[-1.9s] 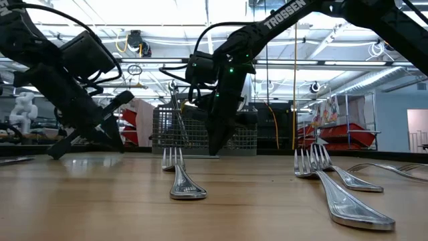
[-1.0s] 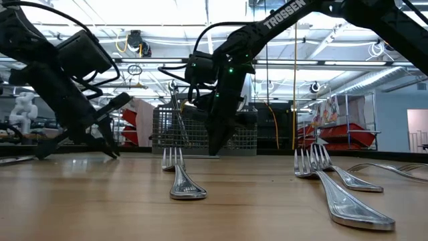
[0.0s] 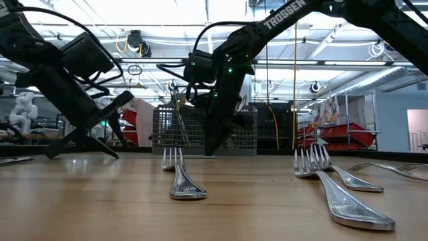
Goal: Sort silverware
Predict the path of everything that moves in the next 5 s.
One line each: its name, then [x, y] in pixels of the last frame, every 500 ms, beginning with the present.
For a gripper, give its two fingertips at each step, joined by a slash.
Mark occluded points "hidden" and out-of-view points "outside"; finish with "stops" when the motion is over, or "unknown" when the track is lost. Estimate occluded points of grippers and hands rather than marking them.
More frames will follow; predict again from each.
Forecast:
robot's left gripper: [109, 166]/[121, 158] [104, 170]/[117, 161] [101, 170]/[114, 161] [102, 172]/[114, 163] [96, 173]/[109, 165] [91, 165]/[104, 157] [107, 161]/[119, 153] [85, 171]/[99, 163] [96, 168]/[110, 160] [97, 168]/[110, 160] [97, 165]/[98, 164]

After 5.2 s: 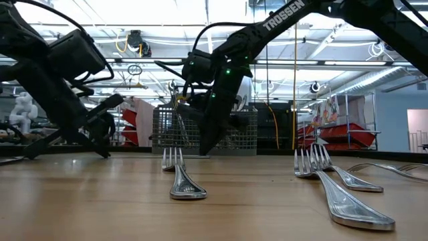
silver table knife: [161, 157] [161, 157] [161, 157] [161, 157] [161, 157] [161, 157] [161, 157] [163, 156] [169, 154] [179, 147] [183, 145]
robot's left gripper: [100, 164]/[101, 164] [103, 162]/[103, 162] [103, 162]/[103, 162] [103, 162]/[103, 162] [102, 163]/[106, 161] [96, 165]/[108, 158] [99, 164]/[111, 156] [108, 164]/[118, 157] [119, 155]/[119, 155] [135, 138]/[135, 138] [140, 132]/[140, 132]
robot's right gripper: [203, 155]/[203, 155] [211, 134]/[211, 134] [212, 147]/[212, 147] [207, 150]/[207, 150] [209, 155]/[209, 155] [210, 157]/[211, 157] [210, 157]/[210, 157] [209, 157]/[209, 157] [208, 149]/[208, 149] [190, 104]/[192, 106] [182, 143]/[186, 141]

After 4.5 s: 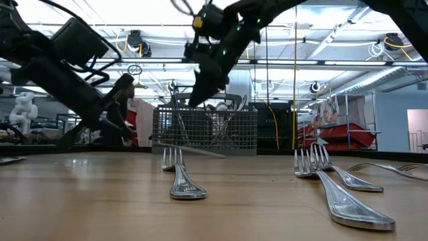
silver table knife: [179, 147] [183, 145] [188, 144] [192, 136] [192, 100] [188, 64] [184, 70] [180, 75] [178, 80] [180, 89] [183, 104]
robot's left gripper: [135, 138]/[135, 138] [140, 132]/[140, 132] [144, 127]/[144, 127] [161, 95]/[162, 91] [138, 5]/[136, 1] [145, 35]/[145, 31] [138, 37]/[138, 34] stops
robot's right gripper: [190, 104]/[192, 106] [182, 143]/[186, 141] [188, 154]/[190, 152] [188, 143]/[188, 143] [180, 107]/[180, 107] [185, 68]/[185, 68] [183, 74]/[183, 74] [174, 74]/[174, 75] [169, 78]/[170, 78] [173, 86]/[173, 86] [171, 86]/[174, 87]

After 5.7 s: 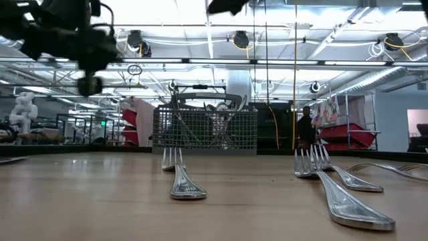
silver table knife: [11, 160] [11, 160] [11, 160] [14, 159] [17, 159] [78, 158] [155, 157] [231, 157] stops
silver fork: [183, 177] [183, 177] [183, 177] [183, 177] [183, 177] [185, 177] [189, 178] stops
robot's left gripper: [124, 58]/[124, 54] [28, 100]/[28, 99] outside outside outside [120, 146]/[121, 145] [157, 126]/[157, 126] [187, 96]/[191, 91] [195, 128]/[196, 127] [193, 141]/[193, 141] [189, 151]/[189, 151]
robot's right gripper: [208, 13]/[208, 16] [222, 9]/[222, 9] outside outside outside outside [257, 46]/[257, 46] [270, 118]/[270, 118] [268, 102]/[268, 102] stops

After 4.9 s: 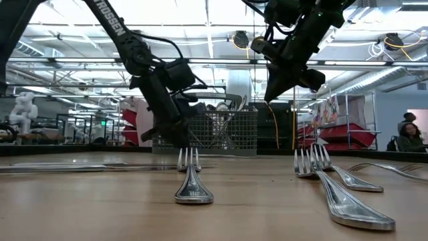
robot's left gripper: [189, 153]/[189, 153] [197, 149]/[197, 148] [193, 155]/[193, 155] [190, 160]/[190, 160] [189, 161]/[189, 161] [189, 161]/[189, 161] [189, 161]/[189, 161] [189, 164]/[189, 164] stops
robot's right gripper: [266, 100]/[266, 100] [266, 100]/[266, 100] [266, 101]/[266, 101] [270, 134]/[282, 140] [274, 147]/[288, 156] [272, 149]/[286, 157] [260, 151]/[272, 161] [273, 150]/[286, 158] [270, 151]/[283, 159] [276, 158]/[289, 165] [280, 159]/[293, 166]

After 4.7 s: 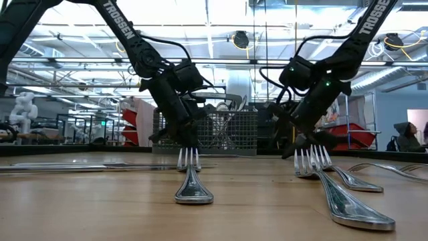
robot's right gripper: [277, 158]/[290, 166] [280, 159]/[293, 166] [270, 153]/[281, 159] [265, 149]/[275, 155] [278, 152]/[289, 157] [269, 151]/[280, 158] [277, 148]/[287, 155] [268, 153]/[278, 160] [277, 154]/[288, 160] [274, 156]/[284, 162] [266, 152]/[276, 159]

